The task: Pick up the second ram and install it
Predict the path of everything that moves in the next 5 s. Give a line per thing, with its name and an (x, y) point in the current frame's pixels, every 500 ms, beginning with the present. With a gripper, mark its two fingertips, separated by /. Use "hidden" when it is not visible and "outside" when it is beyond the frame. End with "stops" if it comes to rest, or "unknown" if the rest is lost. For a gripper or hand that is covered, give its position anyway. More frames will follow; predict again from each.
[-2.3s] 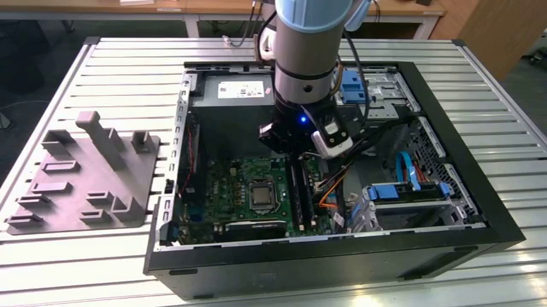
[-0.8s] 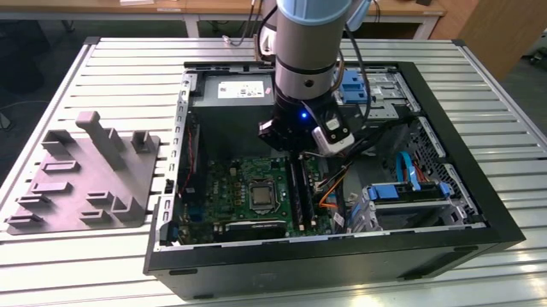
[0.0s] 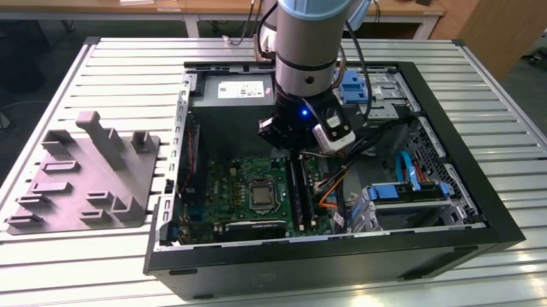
gripper: (296, 160)/(296, 160) (296, 162)/(296, 162) (296, 165)/(296, 165) (297, 170)/(297, 170) (298, 175)/(298, 175) (299, 182)/(299, 182) (300, 189)/(300, 189) (301, 194)/(301, 194) stops

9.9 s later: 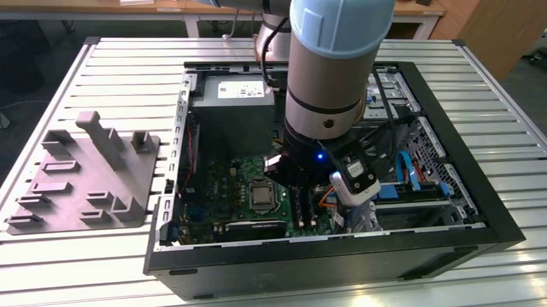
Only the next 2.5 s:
gripper: (305, 197)/(305, 197) (304, 195)/(304, 195) (304, 190)/(304, 190) (303, 185)/(303, 185) stops

